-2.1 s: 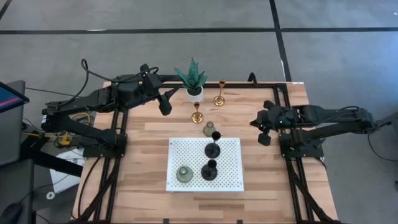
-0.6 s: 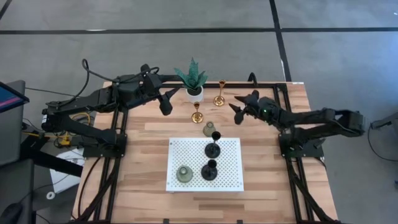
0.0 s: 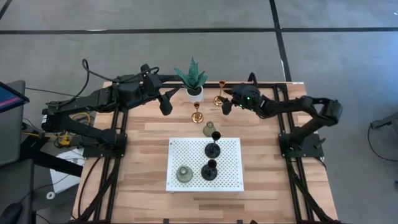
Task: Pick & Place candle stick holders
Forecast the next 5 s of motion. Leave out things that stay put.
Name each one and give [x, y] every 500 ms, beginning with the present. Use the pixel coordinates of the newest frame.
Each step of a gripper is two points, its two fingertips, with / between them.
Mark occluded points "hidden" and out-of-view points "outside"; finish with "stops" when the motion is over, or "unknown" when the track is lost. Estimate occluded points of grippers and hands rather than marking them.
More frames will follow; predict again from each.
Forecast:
gold candlestick holder: [220, 94] [220, 93] [221, 95] [221, 96] [231, 87] [236, 101] [241, 116] [237, 133] [233, 140] stops
right gripper: [217, 96]/[223, 90] [215, 90]/[221, 85] [216, 90]/[222, 86] [219, 90]/[221, 88] [231, 82]/[233, 80] [236, 95]/[237, 93] [241, 109]/[242, 107] [236, 127]/[238, 124] [231, 135]/[233, 132] stops

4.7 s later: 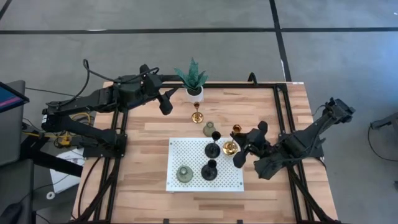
left gripper: [178, 88]/[173, 77] [178, 88]/[173, 77] [178, 88]/[173, 77] [178, 88]/[173, 77] [178, 88]/[173, 77] [179, 88]/[173, 77] [179, 88]/[173, 77] [179, 88]/[173, 77] [179, 88]/[173, 77] [177, 95]/[173, 87] [176, 101]/[174, 98]
right gripper: [229, 134]/[232, 133] [228, 136]/[231, 134] [229, 137]/[231, 135] [229, 136]/[231, 134] [228, 136]/[230, 134] [227, 140]/[229, 137] [226, 144]/[229, 140] [227, 145]/[234, 140] [239, 154]/[245, 145] [253, 141]/[256, 135] [264, 127]/[266, 125]

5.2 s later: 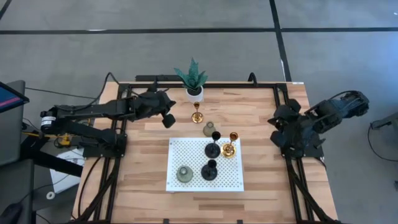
left gripper: [176, 103]/[175, 101] [178, 106]/[177, 105] [179, 108]/[178, 107] [184, 110]/[183, 109] [189, 112]/[188, 112] [193, 114]/[193, 114] [196, 119]/[196, 116] [195, 120]/[197, 113] [196, 117]/[198, 109] [199, 117]/[199, 112] [200, 116]/[200, 114]
right gripper: [267, 121]/[268, 120] [263, 121]/[264, 119] [258, 116]/[259, 114] [257, 111]/[258, 109] [256, 105]/[257, 104] [255, 100]/[256, 99] stops

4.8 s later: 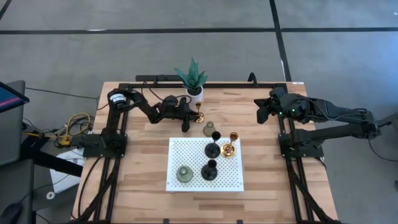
gold candlestick holder: [198, 113] [202, 113] [204, 113] [203, 108] stops
left gripper: [200, 117]/[200, 114] [201, 116]/[200, 114] [202, 117]/[202, 113] [205, 115]/[204, 109] [206, 116]/[204, 108] [205, 118]/[204, 111] [201, 112]/[199, 106] [202, 107]/[201, 101] [205, 107]/[203, 101] stops

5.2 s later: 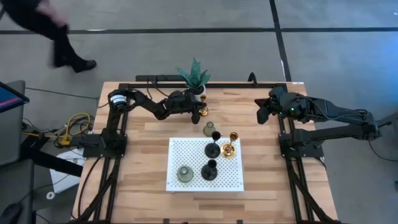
gold candlestick holder: [203, 106] [196, 102] [184, 92] [181, 94] [186, 107] [187, 111] [185, 110] [186, 106] [192, 106] [196, 107] [196, 104]
left gripper: [207, 105]/[206, 103] [200, 101]/[199, 99] [188, 90]/[187, 88] [186, 92]/[184, 90] [191, 106]/[190, 104] [192, 110]/[192, 107] [191, 108]/[190, 105] [192, 104]/[191, 102] [198, 104]/[197, 102] [201, 106]/[201, 103] [202, 103]/[200, 100]
right gripper: [254, 101]/[255, 100] [254, 101]/[255, 100] [253, 94]/[254, 93] [241, 92]/[242, 91] [221, 97]/[221, 95] [201, 100]/[201, 97] [190, 103]/[190, 94] [186, 108]/[187, 94] [186, 107]/[187, 94] [188, 104]/[189, 97] [190, 101]/[191, 98]

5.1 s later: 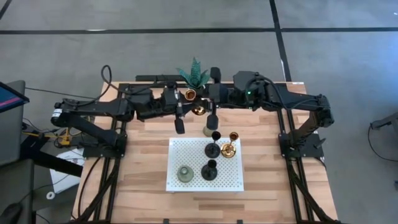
gold candlestick holder: [196, 103] [204, 88] [223, 82] [240, 101] [250, 130] [247, 150] [240, 163] [241, 171] [238, 174] [232, 170] [229, 168]
left gripper: [201, 103]/[200, 99] [197, 102]/[195, 95] [192, 94]/[186, 82] [190, 89]/[182, 77] [189, 86]/[181, 73] [187, 82]/[179, 69] stops
right gripper: [190, 101]/[191, 98] [199, 85]/[200, 82] [218, 78]/[219, 74] [234, 96]/[236, 92] [245, 124]/[247, 119] [243, 143]/[246, 139] [237, 157]/[239, 153] [236, 164]/[239, 161] [233, 167]/[235, 164] [227, 163]/[230, 160] [225, 160]/[228, 157]

